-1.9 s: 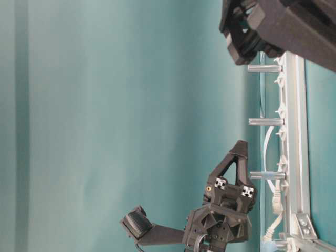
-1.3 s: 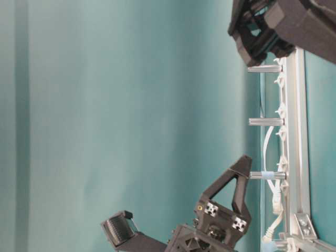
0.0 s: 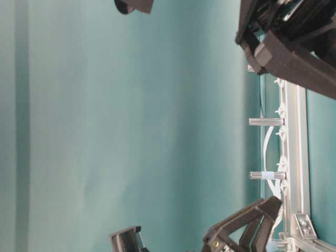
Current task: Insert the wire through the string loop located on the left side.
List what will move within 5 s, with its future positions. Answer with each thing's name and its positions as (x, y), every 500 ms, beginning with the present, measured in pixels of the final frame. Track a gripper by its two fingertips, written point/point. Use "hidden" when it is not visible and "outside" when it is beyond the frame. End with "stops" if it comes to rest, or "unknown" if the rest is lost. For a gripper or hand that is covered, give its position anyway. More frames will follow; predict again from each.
left gripper: (275, 197)/(279, 201) (278, 210)/(282, 213) (282, 221)/(285, 224) (281, 229)/(286, 232) (271, 239)/(282, 243) (265, 244)/(279, 248) (267, 246)/(275, 250) stops

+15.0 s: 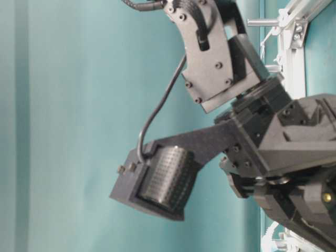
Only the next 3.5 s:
right gripper: outside outside (335, 246)/(335, 249) (334, 228)/(335, 231) (335, 223)/(335, 226) stops

